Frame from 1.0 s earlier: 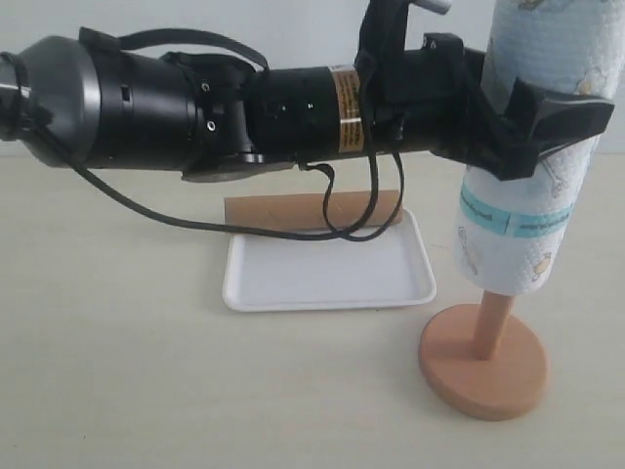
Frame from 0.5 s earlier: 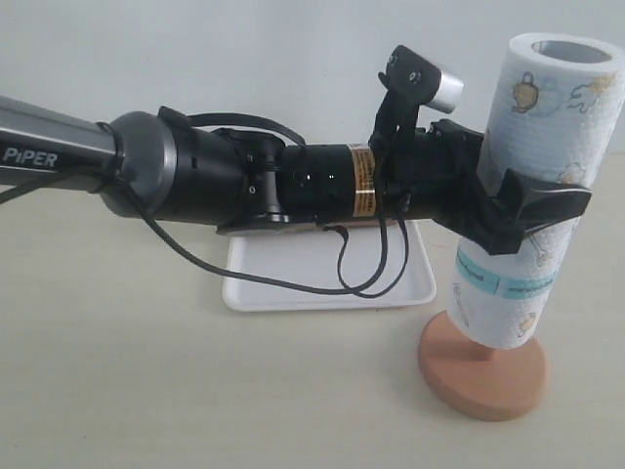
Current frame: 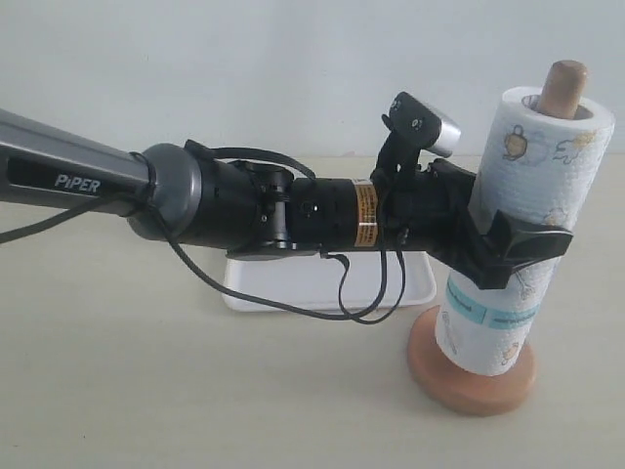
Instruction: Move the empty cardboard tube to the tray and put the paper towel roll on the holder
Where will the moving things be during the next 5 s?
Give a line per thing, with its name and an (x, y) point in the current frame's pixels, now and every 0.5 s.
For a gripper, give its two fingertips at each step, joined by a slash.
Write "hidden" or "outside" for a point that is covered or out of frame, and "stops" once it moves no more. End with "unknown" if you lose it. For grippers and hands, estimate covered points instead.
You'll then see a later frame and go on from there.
patterned paper towel roll: (522, 230) (520, 249) stops
robot's left gripper: (516, 194)/(571, 239) (524, 193)/(589, 246) (525, 164)/(596, 219) (548, 10)/outside (581, 108)/(585, 114) (456, 110)/(459, 114) (444, 150)/(447, 156) (444, 150)/(447, 156) outside outside outside

